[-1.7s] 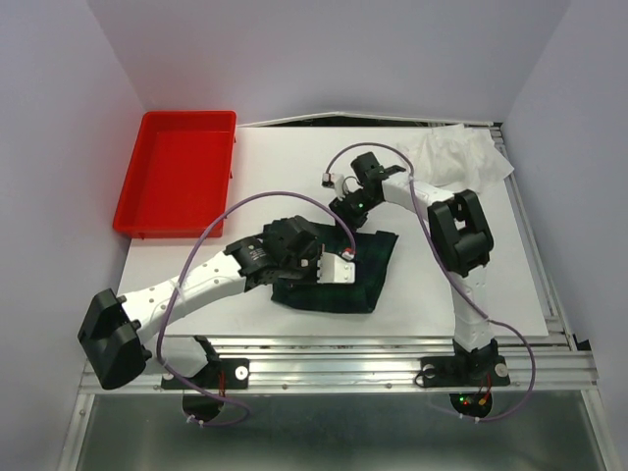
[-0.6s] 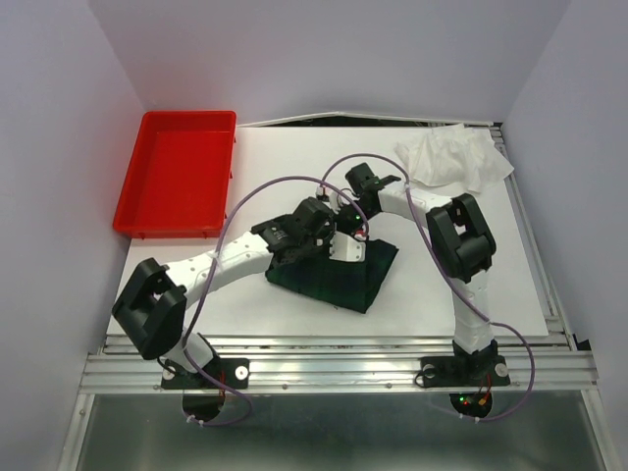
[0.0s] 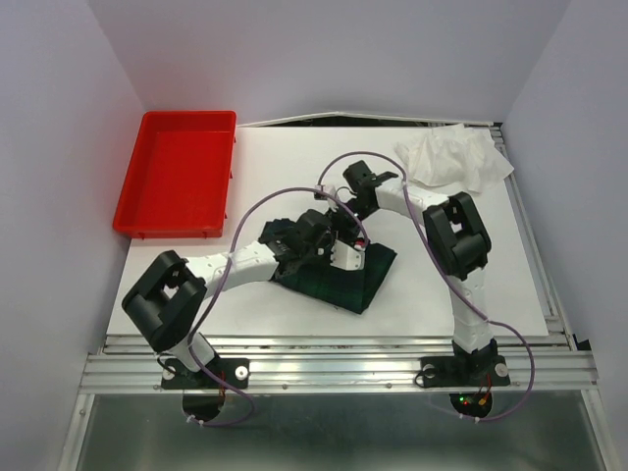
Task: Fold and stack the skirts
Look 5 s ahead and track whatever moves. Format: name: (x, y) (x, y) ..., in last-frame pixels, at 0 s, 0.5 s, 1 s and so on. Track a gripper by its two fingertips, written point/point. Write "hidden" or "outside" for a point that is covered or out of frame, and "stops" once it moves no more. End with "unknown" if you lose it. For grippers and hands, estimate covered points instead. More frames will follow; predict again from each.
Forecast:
dark green plaid skirt: (326, 263) (326, 263) (326, 263) (326, 263) (326, 263) (326, 263) (332, 246) (336, 235) stops
robot's left gripper: (324, 241)/(324, 241) (327, 239)/(326, 246) (326, 232)/(325, 253) (322, 173)/(331, 206) (322, 222)/(322, 222) (317, 238)/(317, 238) (315, 218)/(316, 218) (326, 222)/(328, 223) (321, 238)/(325, 238) (324, 186)/(343, 215) (367, 245)/(373, 269)
robot's right gripper: (332, 250)/(333, 247) (329, 242)/(333, 236) (340, 174)/(355, 165) (386, 163)/(404, 158) (350, 232)/(357, 233) (339, 264)/(346, 266) (348, 221)/(356, 220) (352, 221)/(360, 220) (350, 240)/(360, 241) (386, 199)/(414, 197) (402, 221)/(430, 225)

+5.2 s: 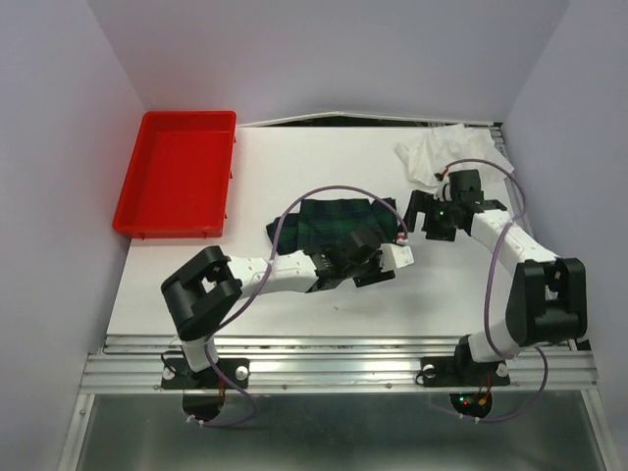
robot's left gripper: (368, 247)/(375, 270) (366, 231)/(378, 255) (362, 240)/(372, 268) (363, 241)/(371, 272) (365, 251)/(369, 272) (366, 253)/(367, 257) (365, 251)/(367, 255) (366, 244)/(368, 247) (367, 244)/(369, 248) (368, 242)/(370, 245) (362, 235)/(373, 253)
robot's right gripper: (399, 229)/(425, 236) (384, 235)/(403, 244) (384, 237)/(391, 241) (383, 234)/(383, 234) (381, 232)/(381, 232) (381, 232)/(383, 234) (380, 219)/(399, 234) (377, 229)/(392, 250) (367, 218)/(377, 239) (366, 226)/(372, 240) (369, 232)/(370, 234)

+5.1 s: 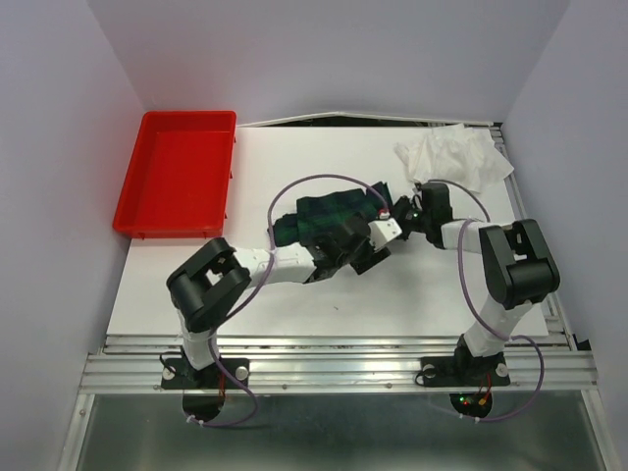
dark green plaid skirt: (336, 223) (347, 198) (358, 170) (379, 144) (399, 130) (418, 128) (427, 152) stops
robot's left gripper: (355, 232)/(371, 255) (312, 187)/(336, 209) (314, 211)/(335, 234) (315, 213)/(335, 237) (315, 214)/(335, 238) (315, 214)/(335, 239) (312, 222)/(332, 246) (312, 229)/(330, 253) stops
robot's right gripper: (369, 225)/(371, 227) (382, 192)/(385, 192) (383, 159)/(386, 158) (404, 137)/(407, 136) (422, 122)/(425, 120) (444, 120)/(447, 119) (457, 154)/(460, 153) (454, 159)/(471, 157) (460, 139)/(462, 139) (460, 137)/(461, 137) (465, 151)/(468, 151)

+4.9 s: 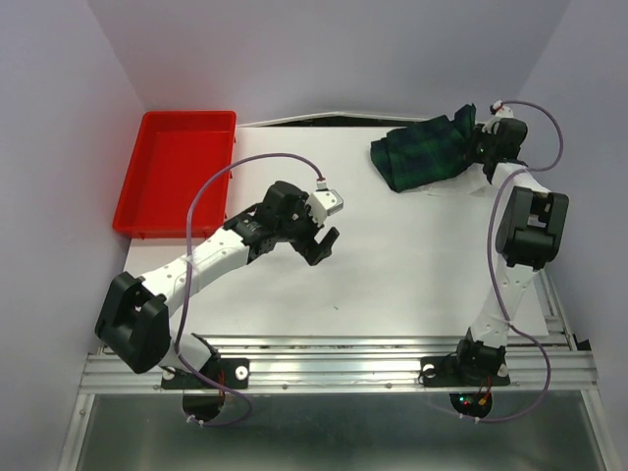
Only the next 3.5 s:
dark green plaid skirt: (427, 151) (432, 151) (437, 151) (437, 151) (438, 151) (441, 151) stops
robot's left gripper: (313, 229)/(331, 253) (312, 229)/(330, 253) (307, 221)/(326, 246) (290, 208)/(311, 230) (290, 209)/(311, 230) (292, 212)/(312, 232) (285, 202)/(308, 220) (260, 166)/(289, 179)
robot's right gripper: (466, 147)/(467, 147) (470, 155)/(476, 156) (476, 149)/(505, 155) (476, 146)/(507, 146) (437, 118)/(461, 115) (442, 139)/(466, 137) (443, 132)/(472, 133) (442, 133)/(472, 129)

